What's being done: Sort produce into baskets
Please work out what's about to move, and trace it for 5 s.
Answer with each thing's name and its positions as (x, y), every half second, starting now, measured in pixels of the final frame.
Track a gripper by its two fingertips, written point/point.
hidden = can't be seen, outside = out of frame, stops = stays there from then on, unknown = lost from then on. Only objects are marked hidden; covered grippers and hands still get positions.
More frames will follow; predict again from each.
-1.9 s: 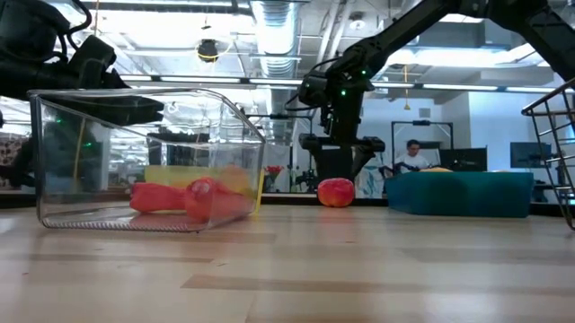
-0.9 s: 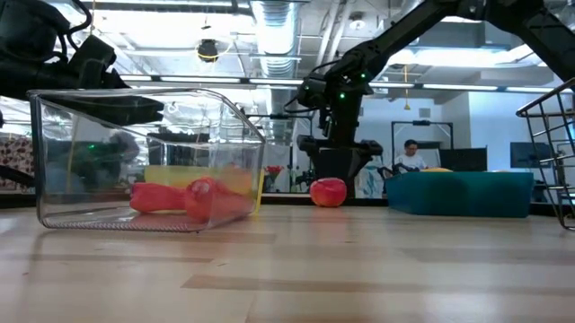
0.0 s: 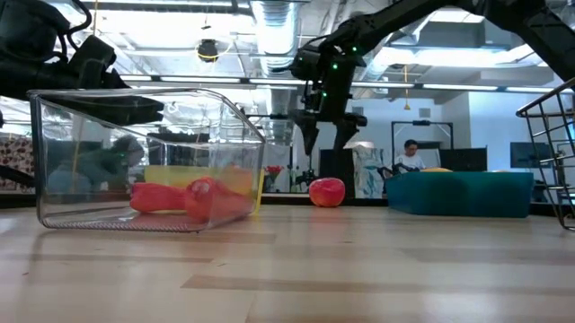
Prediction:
red-yellow round fruit: (327, 192) (327, 192) (326, 192) (324, 191) (325, 181) (328, 163) (331, 145) (362, 79) (423, 22) hidden hidden
robot's right gripper: (307, 156)/(334, 155) (311, 173)/(337, 170) (309, 191)/(334, 187) (310, 191)/(336, 188) (313, 190)/(334, 188) (316, 189)/(338, 185) (318, 143)/(342, 141) (341, 71)/(371, 78) outside/(440, 15) outside outside

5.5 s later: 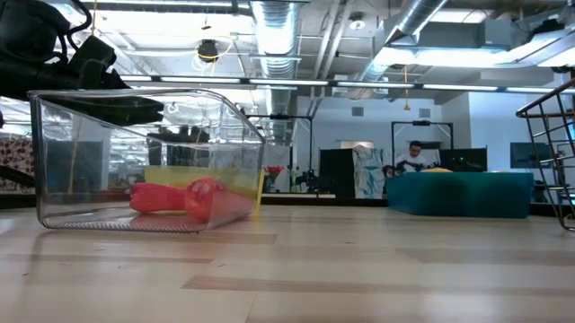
robot's right gripper: outside outside outside outside outside outside (400, 34)/(400, 34) (427, 44)/(427, 45) (444, 58)/(444, 58) (449, 82)/(448, 83) (444, 107)/(443, 109)

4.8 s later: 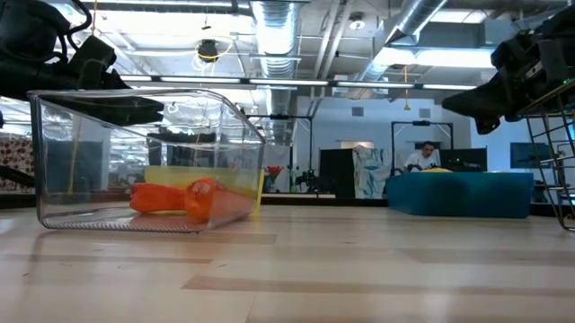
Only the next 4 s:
robot's left gripper: (162, 118)/(162, 110) (162, 118)/(162, 110) (159, 96)/(157, 82) stops

